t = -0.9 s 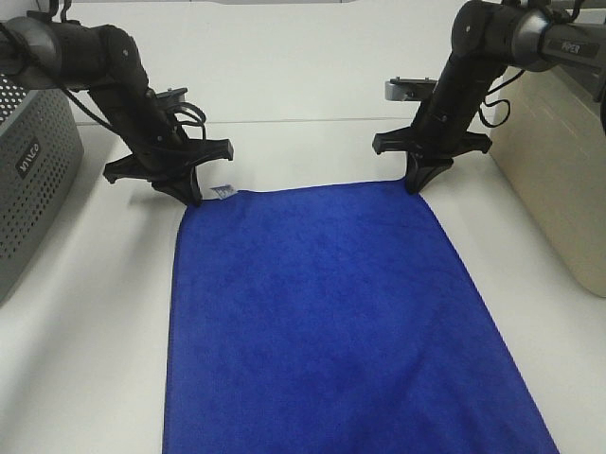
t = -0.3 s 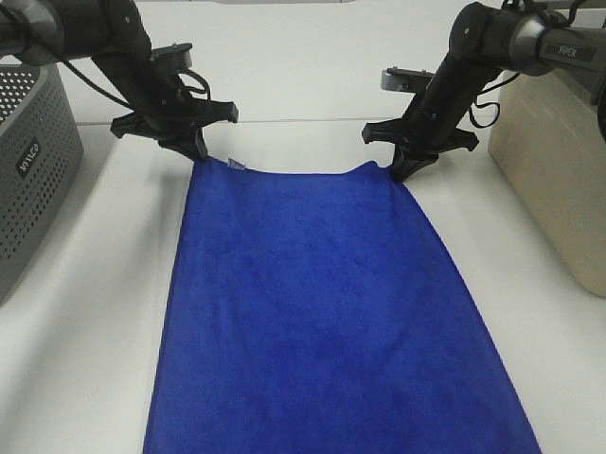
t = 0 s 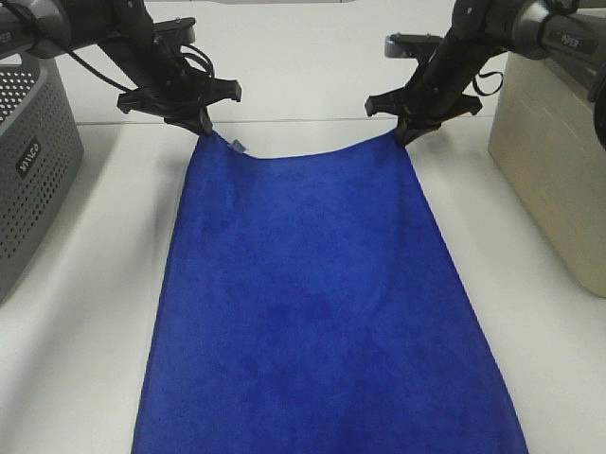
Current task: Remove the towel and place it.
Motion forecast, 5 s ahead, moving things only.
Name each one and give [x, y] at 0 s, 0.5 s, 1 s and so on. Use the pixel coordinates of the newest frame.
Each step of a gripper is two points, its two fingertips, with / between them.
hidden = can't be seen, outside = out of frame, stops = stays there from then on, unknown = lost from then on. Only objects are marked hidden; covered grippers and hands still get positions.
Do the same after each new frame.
blue towel: [318, 317] [329, 301] [334, 300] [334, 301] [335, 299] [337, 299] [337, 302] stops
left gripper: [204, 136]/[211, 133] [213, 111]/[220, 107] [218, 105]/[224, 101] [221, 112]/[228, 108] [224, 110]/[231, 106] [228, 118]/[236, 115] [232, 122]/[240, 118] [231, 121]/[243, 115] [230, 121]/[251, 106] [228, 109]/[251, 90] [175, 70]/[211, 71]
right gripper: [397, 143]/[403, 146] [406, 107]/[412, 110] [401, 100]/[407, 104] [400, 106]/[407, 110] [404, 106]/[410, 110] [405, 106]/[412, 110] [403, 112]/[410, 115] [398, 117]/[407, 121] [395, 104]/[410, 108] [398, 87]/[418, 88] [410, 68]/[445, 68]

